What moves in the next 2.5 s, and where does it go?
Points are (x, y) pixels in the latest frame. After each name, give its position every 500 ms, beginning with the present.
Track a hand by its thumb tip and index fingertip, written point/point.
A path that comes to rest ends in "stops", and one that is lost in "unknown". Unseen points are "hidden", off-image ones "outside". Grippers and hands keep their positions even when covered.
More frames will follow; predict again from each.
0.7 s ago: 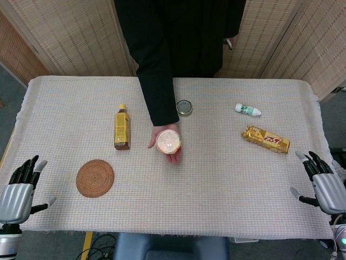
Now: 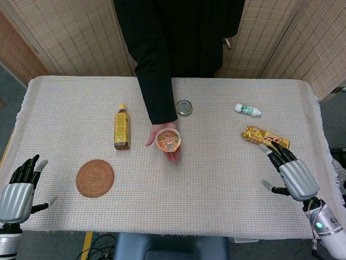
orange jelly cup: (168, 140) (169, 140) (169, 141) (173, 141) (192, 141) (216, 150)
left robot hand: (56, 197)/(47, 161) (54, 200)/(43, 164) (47, 203)/(35, 166) stops
right robot hand: (263, 181)/(260, 145) (206, 169)/(190, 136) (174, 159)/(156, 128) (172, 153)/(161, 130) (193, 153)/(181, 129) (216, 160)/(205, 140)

